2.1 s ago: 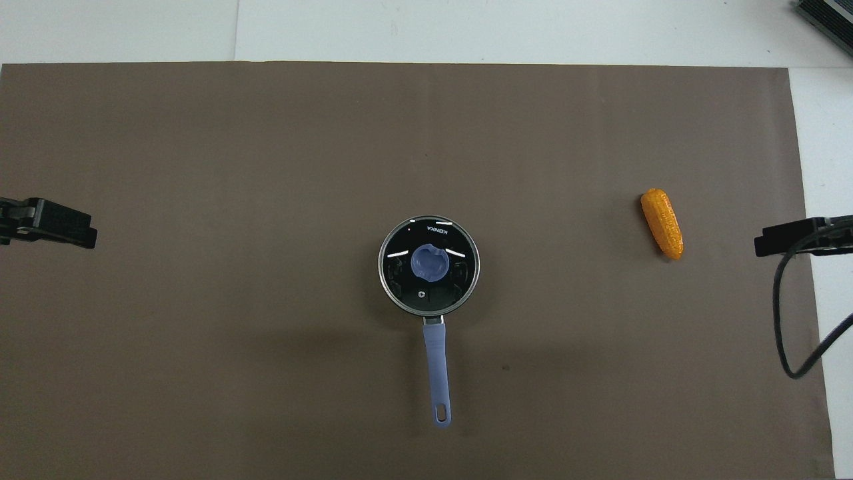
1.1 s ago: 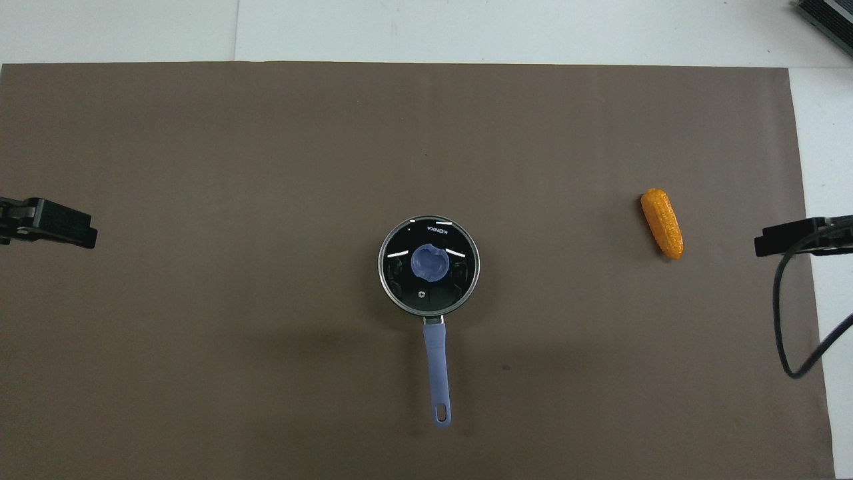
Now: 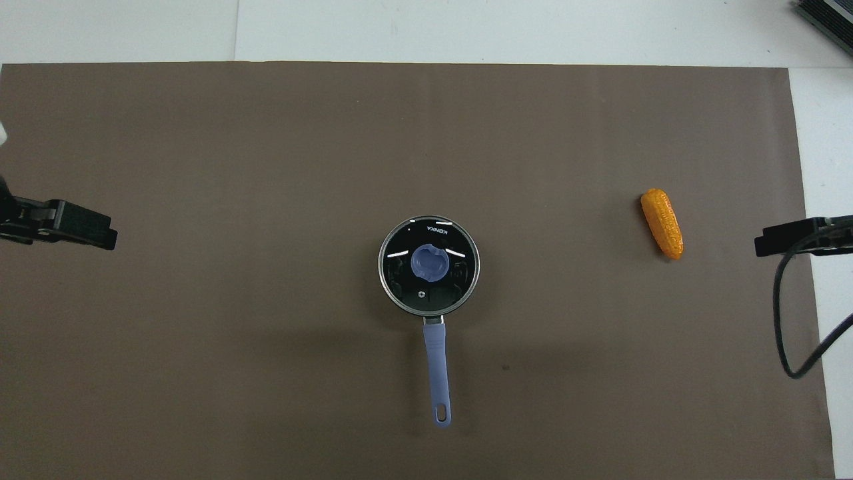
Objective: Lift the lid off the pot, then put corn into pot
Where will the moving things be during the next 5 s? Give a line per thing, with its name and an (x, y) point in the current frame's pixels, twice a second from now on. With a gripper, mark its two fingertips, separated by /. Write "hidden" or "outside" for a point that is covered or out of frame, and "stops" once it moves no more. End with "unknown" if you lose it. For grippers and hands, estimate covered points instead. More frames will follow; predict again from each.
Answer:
glass lid with blue knob: (429, 265) (429, 265) (429, 265) (429, 265) (429, 265) (429, 265) (429, 265) (434, 265) (431, 260) (375, 235) (309, 206)
yellow corn cob: (662, 223) (662, 223) (662, 223) (662, 223) (662, 223) (665, 221) (689, 211) (711, 222) (699, 245) (636, 258) (567, 271)
robot's left gripper: (107, 239)/(29, 235) (131, 242)/(55, 236) (207, 241)/(137, 229) (301, 251)/(235, 239) (382, 255)/(322, 248) (436, 259)/(381, 261) (450, 256)/(398, 261) (453, 258)/(405, 263) (441, 261)/(417, 265) (421, 238)/(396, 244) (322, 198)/(296, 203)
robot's right gripper: (839, 245)/(762, 247) (821, 242)/(749, 243) (748, 196)/(691, 207) (697, 181)/(651, 198) (680, 201)/(643, 217) (666, 204)/(650, 212) (689, 186)/(671, 193) (719, 200)/(698, 206) (705, 226)/(681, 229) (663, 238)/(638, 239) (590, 257)/(566, 259)

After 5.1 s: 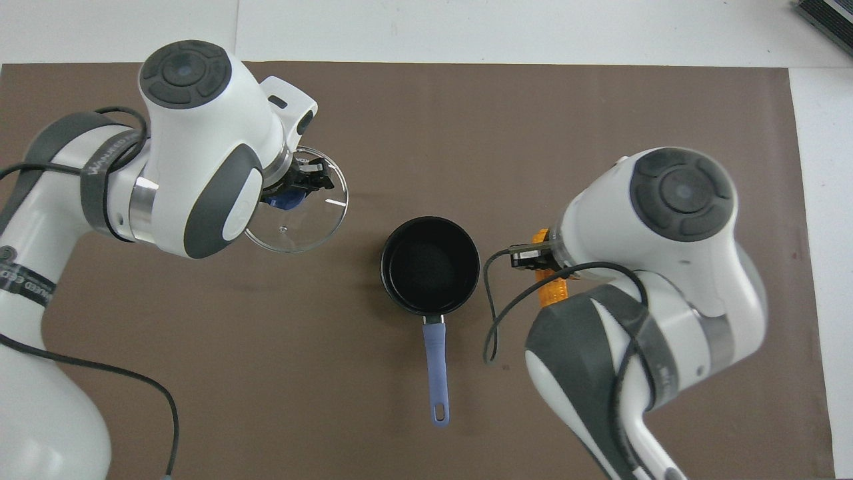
glass lid with blue knob: (295, 200) (226, 201) (196, 245) (199, 272) stops
yellow corn cob: (552, 273) (465, 279) (431, 276) (427, 275) (431, 271) stops
robot's left gripper: (302, 193)/(276, 199) (237, 196)/(212, 199) (204, 244)/(181, 245) (213, 274)/(184, 275) (212, 246)/(161, 247) (216, 222)/(164, 222) (199, 207)/(143, 207) (182, 191)/(121, 190) (118, 209)/(48, 212) (91, 235)/(20, 234) (69, 250)/outside
robot's right gripper: (557, 260)/(533, 261) (471, 255)/(450, 257) (435, 254)/(416, 255) (433, 256)/(414, 257) (438, 259)/(419, 261) (450, 251)/(409, 255) (506, 215)/(452, 215) (635, 188)/(572, 183) (761, 198)/(688, 197) (847, 219)/(767, 217) (847, 234)/(768, 232)

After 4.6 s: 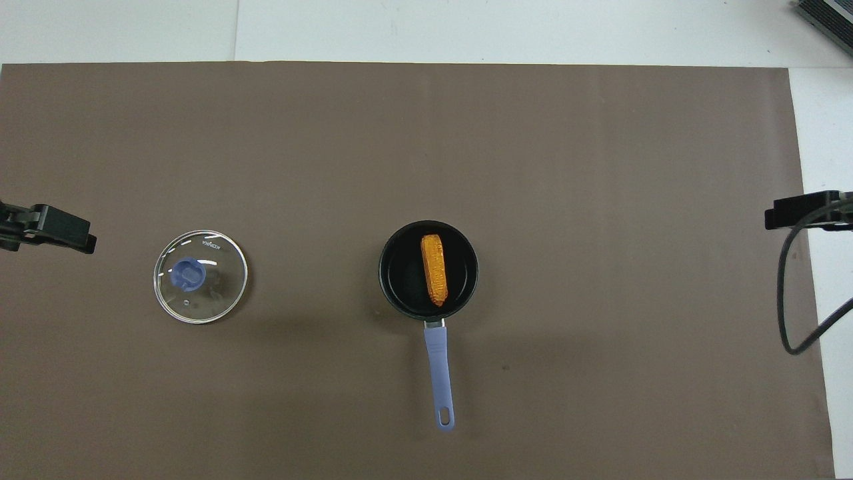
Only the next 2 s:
robot's left gripper: (85, 245)/(13, 243) (70, 251)/outside (60, 246)/outside stops
robot's right gripper: (852, 222)/(773, 220) (847, 236)/(768, 235) (839, 243)/(760, 244) (836, 243)/(758, 244) (846, 246)/(767, 245)

